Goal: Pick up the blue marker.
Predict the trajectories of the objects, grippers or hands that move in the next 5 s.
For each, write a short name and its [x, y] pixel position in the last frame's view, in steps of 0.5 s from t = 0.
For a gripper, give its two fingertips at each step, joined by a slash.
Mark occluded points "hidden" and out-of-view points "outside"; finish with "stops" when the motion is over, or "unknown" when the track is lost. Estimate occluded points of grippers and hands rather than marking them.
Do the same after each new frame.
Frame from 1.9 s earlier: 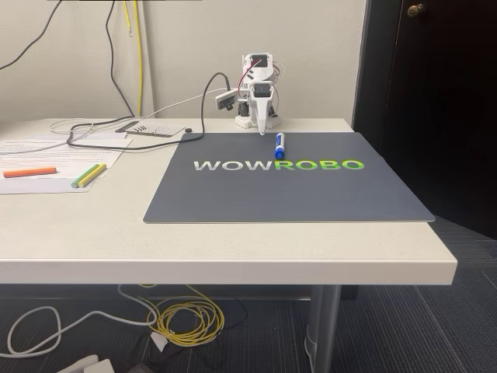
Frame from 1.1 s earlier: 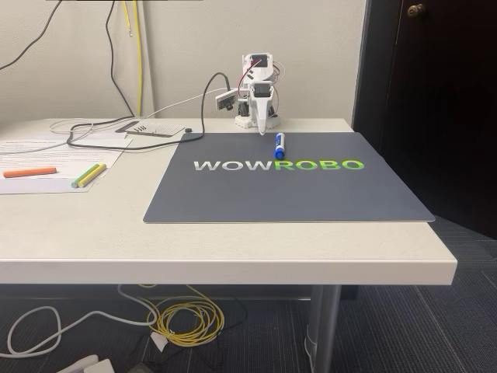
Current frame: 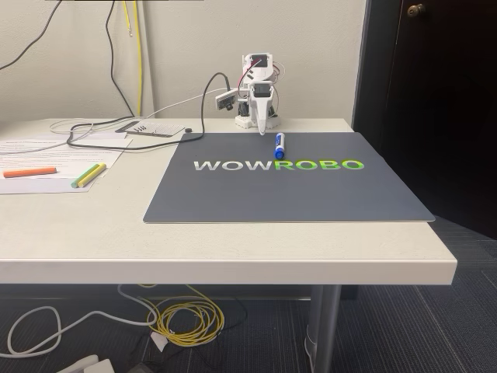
gripper: [263, 134]/[263, 134] [263, 134]/[263, 134] [264, 130]/[264, 129] [268, 114]/[271, 110] [261, 106]/[282, 101] [266, 107]/[288, 101] [267, 123]/[301, 120] [267, 140]/[302, 139] [267, 151]/[299, 150] [265, 155]/[292, 154] [260, 157]/[285, 157]

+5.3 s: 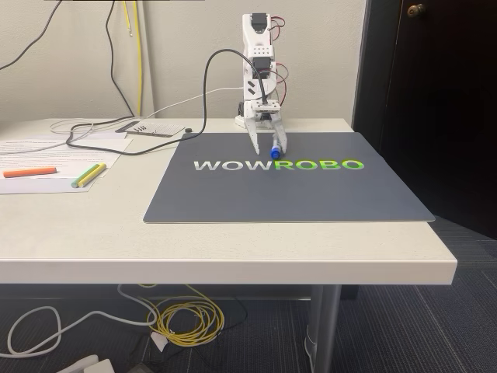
blue marker: [276, 145] [268, 145] [264, 144] [268, 139] [275, 132] [274, 138] [272, 144] stops
gripper: [260, 158]/[278, 158] [260, 159]/[269, 158] [260, 158]/[264, 158] [263, 149]/[267, 149] [274, 121]/[278, 120] [288, 100]/[291, 98] [275, 112]/[299, 110] [261, 138]/[292, 137] [260, 147]/[291, 146] [262, 150]/[287, 149] [259, 152]/[278, 151]

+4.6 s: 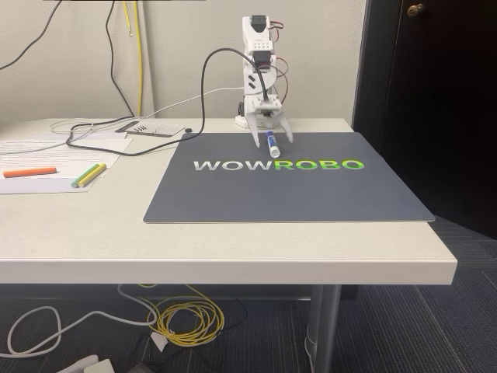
blue marker: [272, 144] [272, 144] [269, 144] [265, 145] [270, 138] [284, 136] [292, 138] [292, 138] [291, 138] [291, 138] [284, 138]
gripper: [261, 149]/[285, 148] [260, 153]/[278, 153] [262, 154]/[273, 154] [262, 154]/[268, 154] [265, 149]/[271, 148] [281, 122]/[286, 121] [282, 121]/[290, 119] [274, 131]/[301, 130] [274, 139]/[300, 139] [277, 143]/[294, 144] [277, 144]/[286, 144]

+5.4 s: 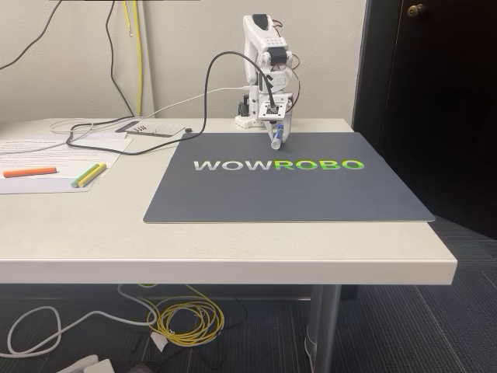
blue marker: [278, 137] [278, 136] [283, 122] [296, 96] [285, 79] [275, 62] [267, 50] [270, 48] [271, 46] [269, 46] [266, 48]
gripper: [277, 144]/[282, 144] [277, 142]/[282, 142] [282, 128]/[287, 127] [293, 98]/[298, 96] [280, 75]/[282, 71] [260, 55]/[260, 50] [258, 56]/[258, 51] [261, 55]/[262, 50] [263, 53]/[263, 47] [260, 53]/[260, 47] [257, 54]/[257, 49]

